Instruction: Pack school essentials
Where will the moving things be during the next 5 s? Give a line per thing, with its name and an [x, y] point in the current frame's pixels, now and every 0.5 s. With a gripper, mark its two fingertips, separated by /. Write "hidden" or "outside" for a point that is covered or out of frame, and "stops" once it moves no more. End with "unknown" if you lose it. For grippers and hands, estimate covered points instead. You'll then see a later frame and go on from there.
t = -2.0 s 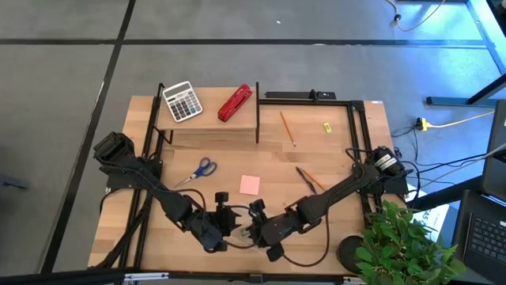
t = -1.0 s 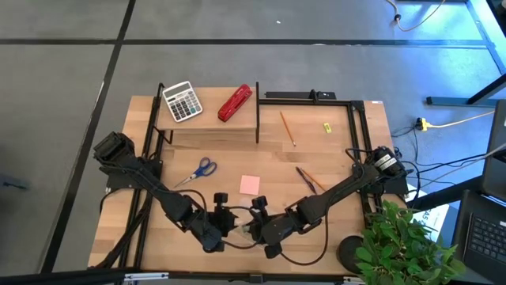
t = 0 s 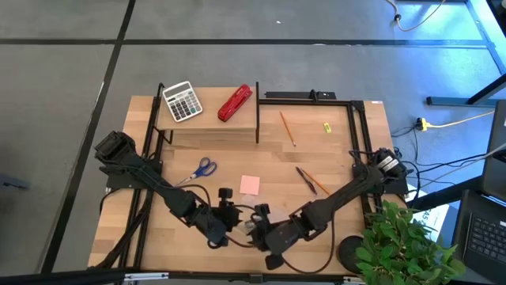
small beige-green labeled packet: [251, 226] [252, 224] [253, 222] [253, 222] hidden hidden hidden hidden hidden [257, 217] [256, 220]
robot's left gripper: [243, 213]/[242, 220] [246, 204]/[246, 211] [248, 199]/[248, 206] [248, 198]/[248, 205] [248, 198]/[248, 205] [248, 198]/[248, 205] [248, 198]/[248, 205] [248, 198]/[248, 205] [245, 202]/[244, 209] stops
robot's right gripper: [248, 242]/[247, 236] [256, 241]/[255, 235] [253, 231]/[253, 225] [254, 224]/[254, 217] [255, 222]/[255, 216] [257, 219]/[257, 217] [258, 221]/[258, 221] [255, 220]/[255, 220] [257, 218]/[257, 218] [259, 213]/[259, 213] [262, 218]/[262, 218]

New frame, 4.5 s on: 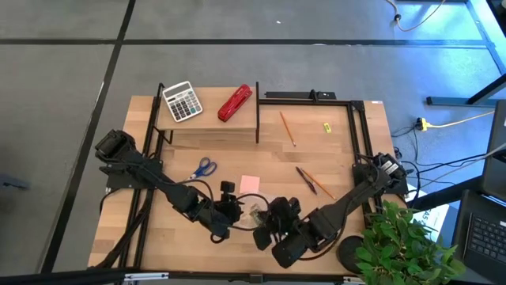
robot's left gripper: [244, 205]/[243, 212] [244, 205]/[243, 212] [240, 221]/[238, 228] [241, 224]/[239, 231] [241, 225]/[239, 232] [241, 224]/[239, 231] [249, 212]/[248, 219] [251, 210]/[250, 217] [253, 211]/[251, 218] [253, 209]/[252, 216] [254, 206]/[252, 213]

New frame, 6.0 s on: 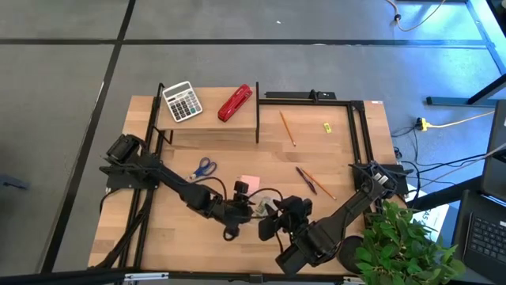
robot's left gripper: [255, 205]/[254, 211] [260, 209]/[258, 216] [255, 205]/[253, 212] [254, 206]/[252, 213] [256, 205]/[254, 211] [258, 205]/[256, 211] [263, 208]/[261, 215] [266, 215]/[264, 222] [269, 217]/[267, 224] [265, 213]/[263, 219] [264, 207]/[262, 213]
robot's right gripper: [266, 203]/[274, 200] [267, 203]/[274, 199] [267, 202]/[275, 199] [267, 202]/[275, 199] [272, 216]/[279, 210] [272, 226]/[279, 220] stops

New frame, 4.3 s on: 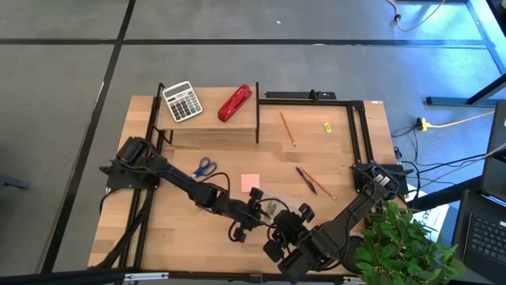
clear plastic zip bag: [274, 213] [274, 213] [276, 212] [279, 212] [282, 213] stops
small beige-green labeled packet: [270, 211] [270, 211] [273, 207] [276, 208] [279, 208] stops
robot's left gripper: [268, 217]/[266, 224] [261, 208]/[259, 214] [266, 207]/[264, 214] [271, 209]/[269, 215] stops
robot's right gripper: [272, 224]/[278, 218] [272, 224]/[278, 217] [272, 223]/[278, 217] [271, 222]/[278, 216] [271, 222]/[278, 215] [272, 224]/[278, 218] [271, 238]/[276, 230] [269, 240]/[273, 231] [272, 230]/[276, 222] [278, 226]/[281, 219] [283, 233]/[287, 225]

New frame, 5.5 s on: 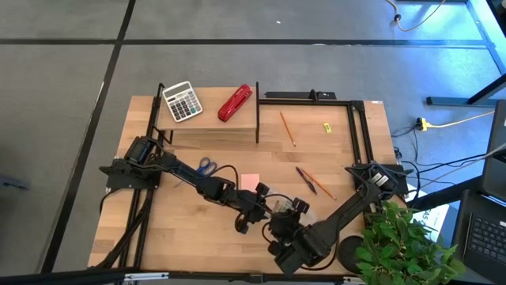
robot's left gripper: [271, 212]/[268, 218] [271, 212]/[268, 218] [270, 212]/[267, 218] [269, 212]/[265, 218] [267, 212]/[264, 217] [266, 211]/[262, 217] [263, 215]/[260, 221] [260, 223]/[257, 229] [254, 210]/[252, 217] [214, 177]/[217, 183] [211, 165]/[215, 169]
robot's right gripper: [275, 221]/[279, 213] [275, 220]/[279, 213] [276, 219]/[279, 211] [282, 220]/[284, 212] [287, 227]/[289, 219] [289, 231]/[291, 222] [292, 219]/[295, 211] [286, 209]/[289, 201] [281, 209]/[285, 200] [272, 207]/[275, 197] [270, 216]/[271, 206]

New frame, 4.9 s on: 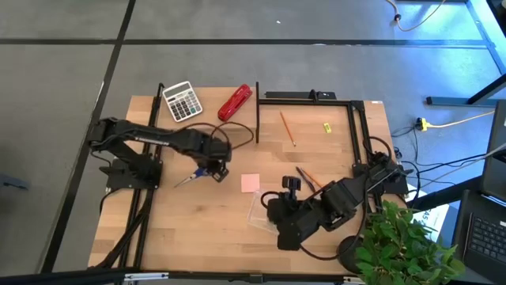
blue-handled scissors: [199, 171] [199, 171] [199, 171] [199, 171] [198, 172] [198, 173] [199, 183] [198, 199] [202, 215] hidden hidden
robot's left gripper: [210, 165]/[214, 169] [213, 168]/[217, 172] [213, 168]/[216, 172] [212, 168]/[216, 172] [211, 171]/[214, 175] [213, 173]/[213, 173] [213, 185]/[213, 185] [210, 203]/[210, 203] [215, 222]/[215, 222] [225, 228]/[224, 228] [230, 226]/[230, 226]
robot's right gripper: [270, 216]/[271, 206] [270, 217]/[270, 207] [269, 217]/[270, 207] [268, 215]/[269, 205] [268, 214]/[268, 204] [268, 214]/[268, 204] [269, 218]/[270, 207] [272, 224]/[273, 213] [269, 225]/[270, 215] [264, 226]/[265, 216] [277, 221]/[279, 211]

